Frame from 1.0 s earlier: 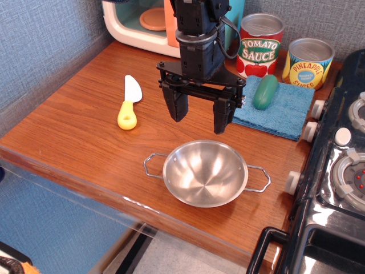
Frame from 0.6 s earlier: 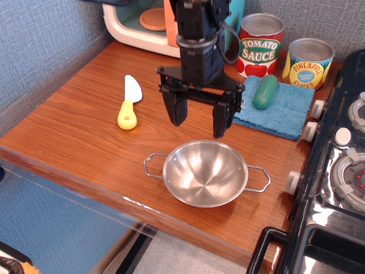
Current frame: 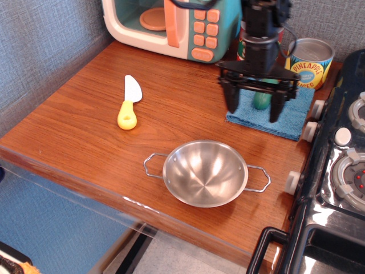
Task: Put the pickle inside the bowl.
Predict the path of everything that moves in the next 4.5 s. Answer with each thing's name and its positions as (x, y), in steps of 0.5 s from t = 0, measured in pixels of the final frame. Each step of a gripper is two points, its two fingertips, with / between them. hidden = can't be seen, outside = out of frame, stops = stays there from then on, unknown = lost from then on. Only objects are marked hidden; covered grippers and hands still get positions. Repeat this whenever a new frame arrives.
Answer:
green pickle: (265, 92) (274, 86) (275, 83) (274, 83) (273, 83) (270, 81) (257, 74) (203, 131) (198, 154) (217, 184)
black robot gripper: (232, 112)/(273, 122) (260, 101)/(300, 109) (259, 88)/(298, 95) (257, 87)/(292, 94) (258, 91)/(286, 96) (256, 91)/(280, 96) (242, 83)/(269, 90) (189, 141)/(215, 150) (184, 162)/(209, 173) (180, 164)/(221, 183)

